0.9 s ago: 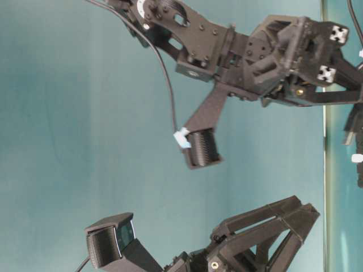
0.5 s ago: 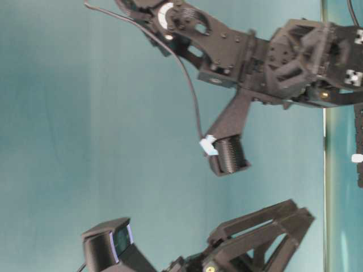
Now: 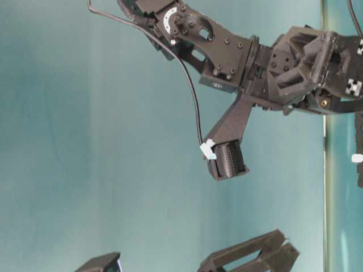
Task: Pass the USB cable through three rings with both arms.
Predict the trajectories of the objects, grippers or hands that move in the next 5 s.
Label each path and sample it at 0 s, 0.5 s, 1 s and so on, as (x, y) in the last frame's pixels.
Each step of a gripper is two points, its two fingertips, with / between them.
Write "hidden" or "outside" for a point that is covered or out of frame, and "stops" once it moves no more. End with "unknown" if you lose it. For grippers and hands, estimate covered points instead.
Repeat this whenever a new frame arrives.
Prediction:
left gripper: (282, 233)/(297, 250) (277, 237)/(291, 253) (280, 237)/(294, 252) (294, 233)/(310, 246) (335, 206)/(349, 215) (360, 177)/(362, 185) outside outside outside outside outside

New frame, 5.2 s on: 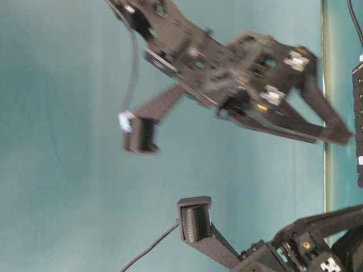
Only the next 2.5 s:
black USB cable: hidden (357, 190) (354, 189) (350, 188) (346, 185) (343, 183)
left gripper: outside (356, 202)/(362, 210) (349, 201)/(358, 209) (342, 201)/(353, 209) (334, 198)/(344, 207) (327, 196)/(337, 206)
right gripper: (319, 140)/(349, 139) (278, 99)/(303, 92) (259, 65)/(276, 52) (240, 32)/(250, 13) (241, 31)/(251, 12) (242, 31)/(252, 11)

